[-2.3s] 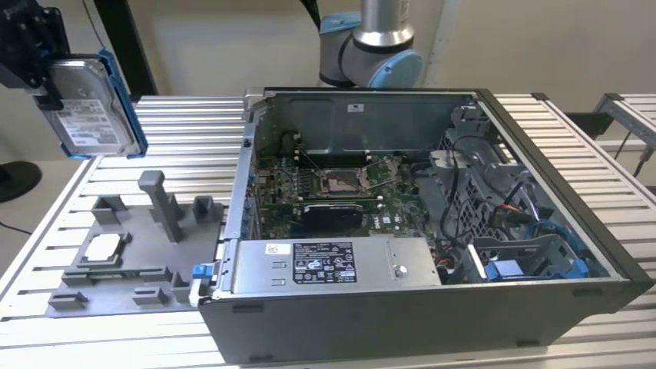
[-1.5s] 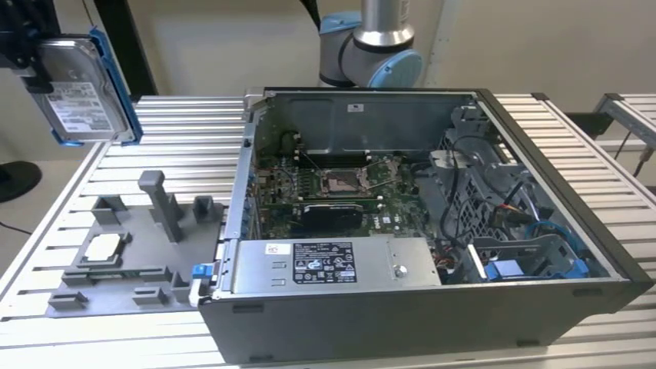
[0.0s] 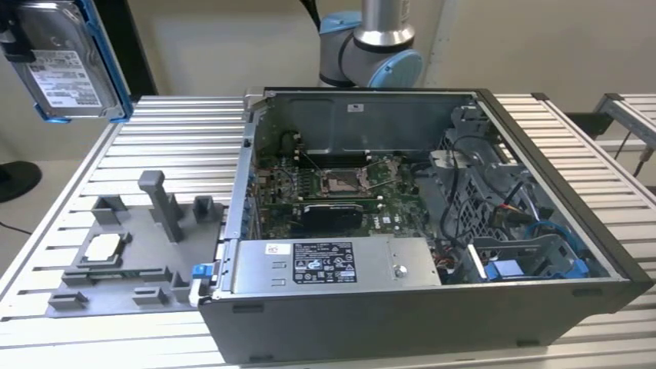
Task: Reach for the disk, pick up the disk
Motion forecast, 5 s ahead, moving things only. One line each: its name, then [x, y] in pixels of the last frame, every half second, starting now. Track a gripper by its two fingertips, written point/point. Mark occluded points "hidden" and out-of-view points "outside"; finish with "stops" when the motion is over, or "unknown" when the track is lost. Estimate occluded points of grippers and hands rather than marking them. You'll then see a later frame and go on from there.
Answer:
hard disk in blue caddy: [66, 62] [62, 55] [59, 49] [58, 46] [60, 46] [72, 46] [85, 46] [99, 46] [114, 46] [130, 46] [146, 46]
gripper: [34, 55]/[34, 55] [29, 48]/[29, 48] [25, 41]/[25, 41] [25, 40]/[25, 40] [28, 40]/[28, 40] [40, 40]/[40, 40] [54, 40]/[54, 40] [71, 39]/[71, 39] [88, 39]/[88, 39] [106, 39]/[106, 39] [123, 39]/[123, 39]

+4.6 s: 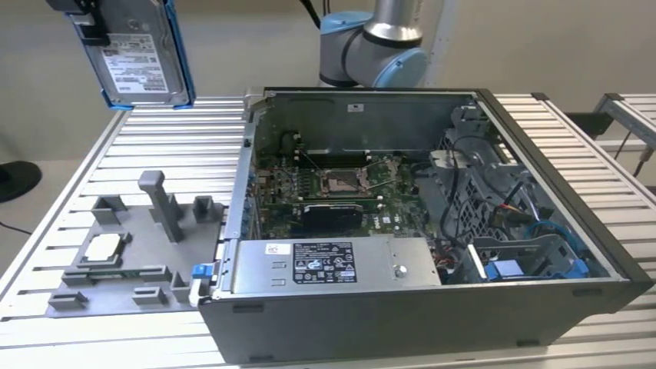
hard disk in blue caddy: [133, 46] [149, 46] [165, 46] [182, 46] [198, 45] [213, 45] [229, 45] [244, 45] [261, 45] [279, 45] [296, 45]
gripper: [109, 39]/[109, 39] [127, 39]/[127, 39] [144, 39]/[144, 39] [161, 39]/[161, 39] [178, 39]/[178, 39] [195, 39]/[195, 39] [211, 39]/[211, 39] [227, 39]/[227, 39] [243, 39]/[243, 39] [259, 39]/[259, 39] [278, 39]/[278, 39]

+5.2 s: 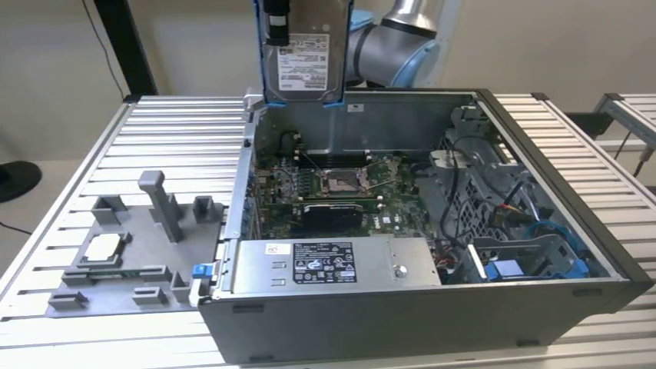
hard disk in blue caddy: [303, 45] [320, 45] [336, 45] [351, 45] [366, 45] [382, 44] [397, 44] [412, 44] [428, 44] [441, 44] [451, 44]
gripper: [285, 39]/[285, 39] [301, 39]/[301, 39] [317, 39]/[317, 39] [333, 39]/[333, 39] [348, 39]/[348, 39] [363, 39]/[363, 39] [379, 39]/[379, 39] [394, 39]/[394, 39] [411, 39]/[411, 39] [424, 39]/[424, 39] [436, 39]/[436, 39]

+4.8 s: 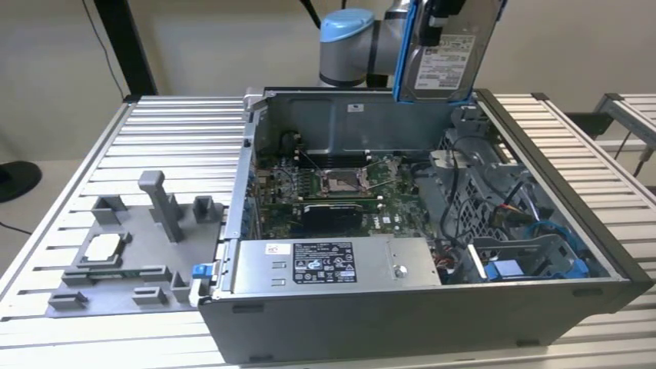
hard disk in blue caddy: [449, 44] [453, 44] [458, 44] [462, 44] [466, 44] [467, 46] [469, 48] [471, 50] [473, 53] [476, 55] [481, 58]
gripper: [431, 39]/[431, 39] [443, 39]/[443, 39] [449, 39]/[449, 39] [449, 39]/[449, 39] [449, 39]/[449, 39] [450, 41]/[450, 41] [452, 43]/[452, 43] [453, 45]/[453, 45] [456, 48]/[456, 48] [458, 51]/[458, 51] [463, 53]/[463, 53]

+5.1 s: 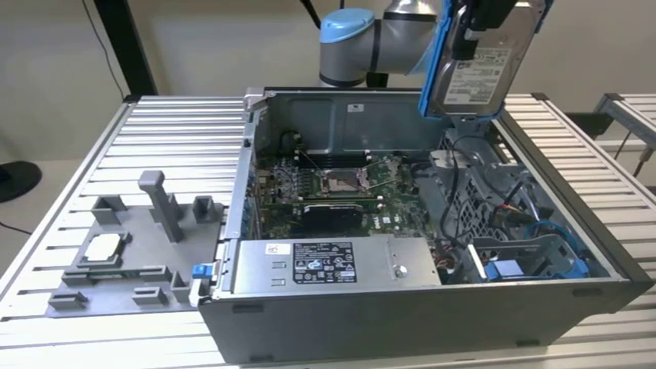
hard disk in blue caddy: [482, 58] [486, 61] [491, 63] [495, 66] [499, 69] [503, 73] [507, 76] [511, 80] [517, 84] [522, 89] [527, 95]
gripper: [464, 54]/[464, 54] [470, 57]/[470, 57] [474, 60]/[474, 60] [477, 62]/[477, 62] [480, 65]/[480, 65] [483, 69]/[483, 69] [487, 73]/[487, 73] [490, 77]/[490, 77] [494, 82]/[494, 82] [498, 88]/[498, 88] [503, 94]/[503, 94]

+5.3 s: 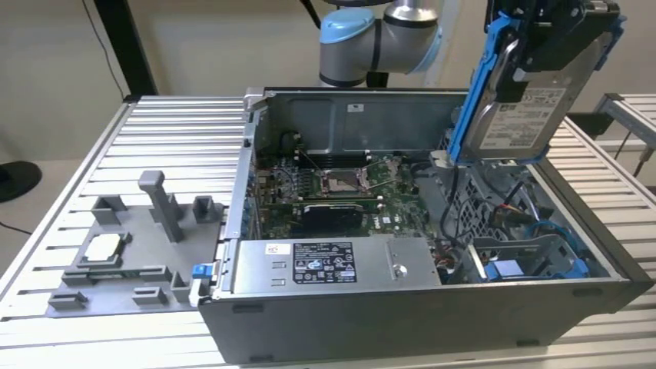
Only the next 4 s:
hard disk in blue caddy: [531, 98] [537, 104] [542, 110] [548, 115] [553, 119] [558, 124] [563, 129] [569, 135] [575, 140]
gripper: [507, 97]/[507, 97] [511, 103]/[511, 103] [516, 109]/[516, 109] [521, 115]/[521, 115] [525, 120]/[525, 120] [528, 124]/[528, 124] [533, 129]/[533, 129] [537, 134]/[537, 134] [545, 140]/[545, 140]

